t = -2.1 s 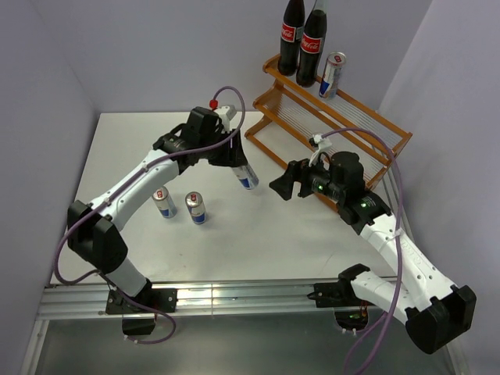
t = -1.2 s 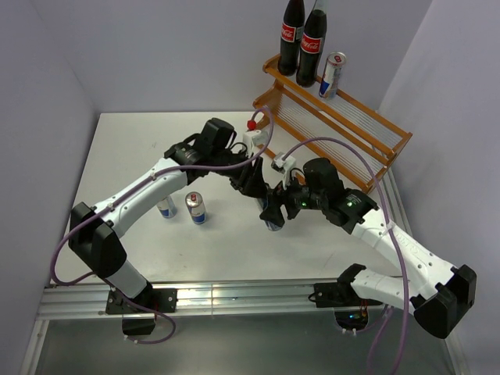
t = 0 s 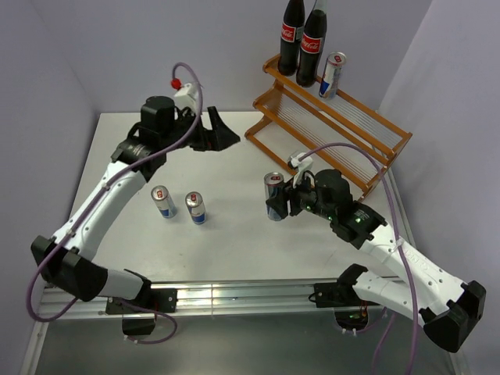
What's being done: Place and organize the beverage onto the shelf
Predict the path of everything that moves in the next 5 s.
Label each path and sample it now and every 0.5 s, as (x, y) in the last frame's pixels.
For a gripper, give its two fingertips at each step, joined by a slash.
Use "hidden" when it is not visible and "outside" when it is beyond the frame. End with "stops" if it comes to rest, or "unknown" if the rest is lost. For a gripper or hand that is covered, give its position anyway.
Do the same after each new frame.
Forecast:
silver and blue Red Bull can: (274, 196) (298, 165) (336, 125) (365, 94) (356, 90) (351, 88) stops
robot's left gripper: (219, 138)/(240, 139) (170, 149)/(199, 148) (146, 170)/(177, 167) (143, 169)/(173, 165) (138, 168)/(169, 163) (139, 168)/(169, 163) (139, 168)/(169, 163) (135, 169)/(165, 162) (125, 181)/(153, 166) (139, 192)/(164, 176) (148, 198)/(171, 183)
robot's right gripper: (267, 200)/(280, 190) (287, 168)/(304, 163) (327, 124)/(346, 122) (357, 94)/(376, 94) (348, 90)/(365, 88) (341, 90)/(358, 86) (337, 89)/(359, 83) (343, 89)/(372, 83) (346, 103)/(376, 106) (289, 150)/(317, 147) (266, 172)/(286, 164)

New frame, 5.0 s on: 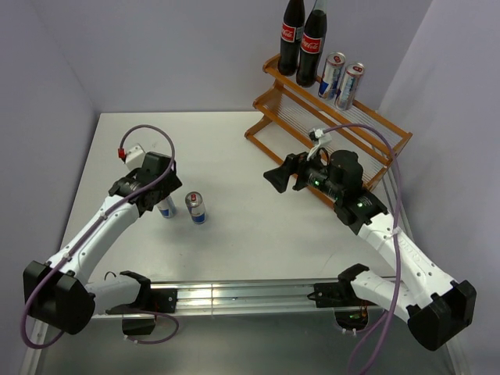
silver and blue Red Bull can: (163, 202) (163, 202) (161, 202) (181, 188) (206, 187) (226, 198) (237, 208) (248, 198) (259, 187) (308, 154) (350, 124)
robot's left gripper: (149, 198)/(171, 183) (154, 201)/(168, 192) (150, 200)/(165, 192) (149, 175)/(166, 170) (192, 181)/(204, 182) (215, 190)/(225, 192) (223, 196)/(233, 199) (214, 187)/(234, 193) (150, 157)/(182, 150) (135, 173)/(166, 164) (137, 172)/(168, 164)
robot's right gripper: (265, 172)/(285, 164) (263, 176)/(281, 167) (255, 187)/(271, 175) (223, 227)/(231, 204) (218, 212)/(233, 189) (225, 213)/(239, 189) (230, 218)/(240, 197) (230, 218)/(238, 202) (246, 204)/(258, 191) (303, 149)/(321, 146) (355, 111)/(376, 113)

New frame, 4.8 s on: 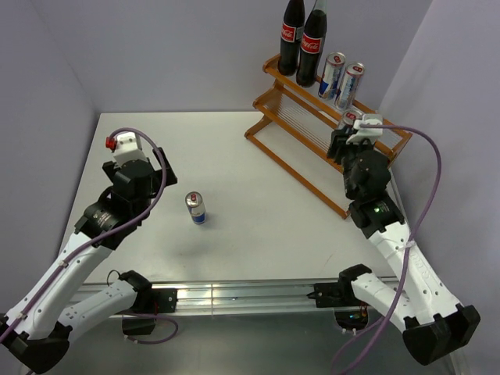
silver and blue Red Bull can: (345, 131) (358, 114) (368, 98) stops
silver and blue Red Bull can: (196, 208) (196, 208) (196, 208) (196, 208) (196, 208) (196, 208) (196, 208) (196, 208) (196, 208) (196, 209) (217, 214)
robot's left gripper: (135, 172)/(167, 164) (137, 171)/(169, 164) (139, 170)/(171, 163) (141, 170)/(172, 164) (141, 170)/(173, 164) (144, 171)/(175, 164) (160, 173)/(189, 164) (181, 186)/(209, 181) (179, 202)/(203, 198) (185, 201)/(201, 199) (202, 201)/(217, 201)
robot's right gripper: (335, 131)/(355, 132) (363, 98)/(384, 99) (358, 102)/(377, 101) (357, 100)/(375, 98) (351, 101)/(380, 98) (364, 95)/(397, 95) (331, 123)/(363, 123) (297, 167)/(323, 162) (284, 175)/(306, 171) (280, 179)/(301, 173) (257, 205)/(273, 193)

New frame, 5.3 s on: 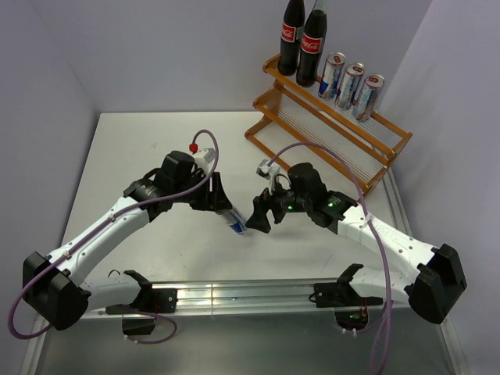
silver and blue Red Bull can: (230, 217) (241, 230) (244, 233) (244, 226) (252, 209) (298, 167) (351, 135) (381, 115) (391, 109) stops
robot's left gripper: (219, 205)/(231, 206) (230, 214)/(239, 217) (231, 215)/(240, 219) (226, 200)/(242, 206) (171, 170)/(197, 164) (144, 181)/(173, 173) (144, 183)/(175, 176) (146, 182)/(176, 177) stops
robot's right gripper: (246, 224)/(257, 207) (242, 241)/(250, 221) (242, 242)/(247, 227) (238, 236)/(243, 222) (246, 217)/(255, 206) (289, 169)/(304, 165) (344, 134)/(364, 135) (378, 115)/(398, 118) stops

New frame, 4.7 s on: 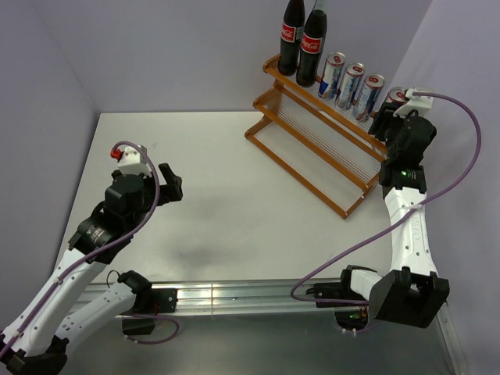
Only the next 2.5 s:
robot's left gripper: (149, 182)/(179, 178) (149, 181)/(179, 178) (144, 181)/(174, 176) (133, 180)/(162, 172) (122, 173)/(153, 163) (109, 177)/(142, 166)
robot's right gripper: (378, 113)/(397, 116) (377, 109)/(403, 115) (382, 107)/(415, 116) (353, 118)/(389, 120) (322, 157)/(353, 156) (338, 190)/(369, 190)

